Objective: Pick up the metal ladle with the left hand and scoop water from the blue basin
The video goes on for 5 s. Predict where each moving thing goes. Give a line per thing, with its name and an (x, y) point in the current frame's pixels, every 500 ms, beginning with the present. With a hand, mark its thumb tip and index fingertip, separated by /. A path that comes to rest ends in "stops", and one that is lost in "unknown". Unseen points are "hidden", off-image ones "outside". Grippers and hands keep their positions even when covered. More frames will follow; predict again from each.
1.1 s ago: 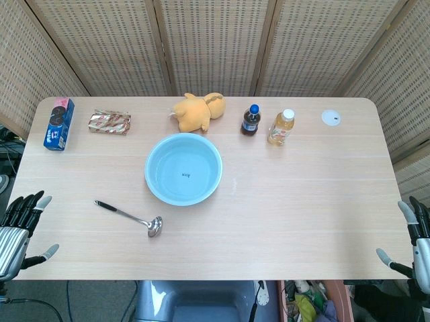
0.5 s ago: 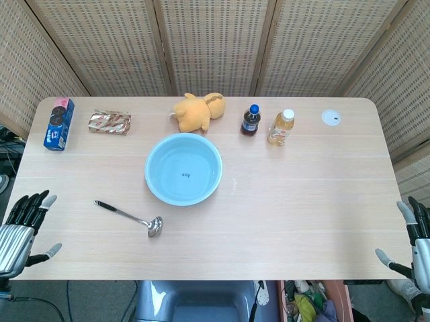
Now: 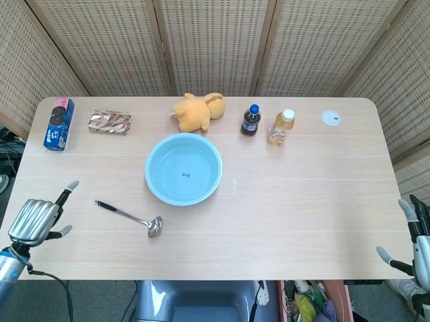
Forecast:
metal ladle with black handle: (134, 218) (134, 218) (134, 218) (134, 218) (134, 218) (134, 218) (134, 218) (135, 217) (138, 210) (145, 197) (155, 175)
left robot hand: (71, 227)/(79, 182) (88, 219)/(101, 187) (101, 212)/(107, 196) (106, 213)/(111, 200) (108, 213)/(112, 202) (110, 212)/(113, 204) (110, 211)/(113, 205) (109, 210)/(112, 204) (110, 203)/(113, 196) (116, 189)/(118, 182) (126, 166)/(129, 158)
right robot hand: (378, 248)/(399, 200) (374, 246)/(394, 199) (372, 246)/(389, 199) (370, 246)/(388, 198) (370, 246)/(387, 198) (370, 246)/(388, 199) (370, 246)/(387, 199) (370, 246)/(387, 199) (370, 246)/(387, 199) (372, 244)/(390, 197) (375, 240)/(394, 194)

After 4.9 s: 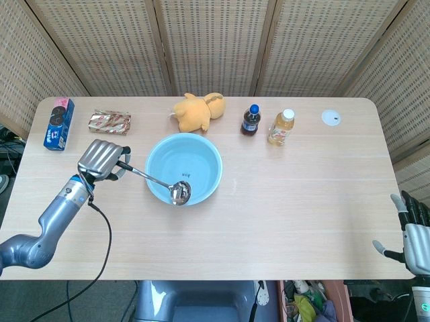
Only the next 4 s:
metal ladle with black handle: (153, 179) (163, 158) (171, 160) (171, 160) (175, 164) (173, 164) (176, 160) (177, 158) (168, 153)
left robot hand: (124, 170)/(127, 162) (134, 150)/(136, 142) (149, 150)/(153, 144) (153, 150)/(156, 145) (157, 154)/(161, 149) (158, 155)/(161, 150) (158, 150)/(161, 145) (153, 146)/(156, 140) (142, 142)/(146, 136)
right robot hand: (374, 241)/(392, 195) (380, 239)/(402, 193) (382, 237)/(404, 192) stops

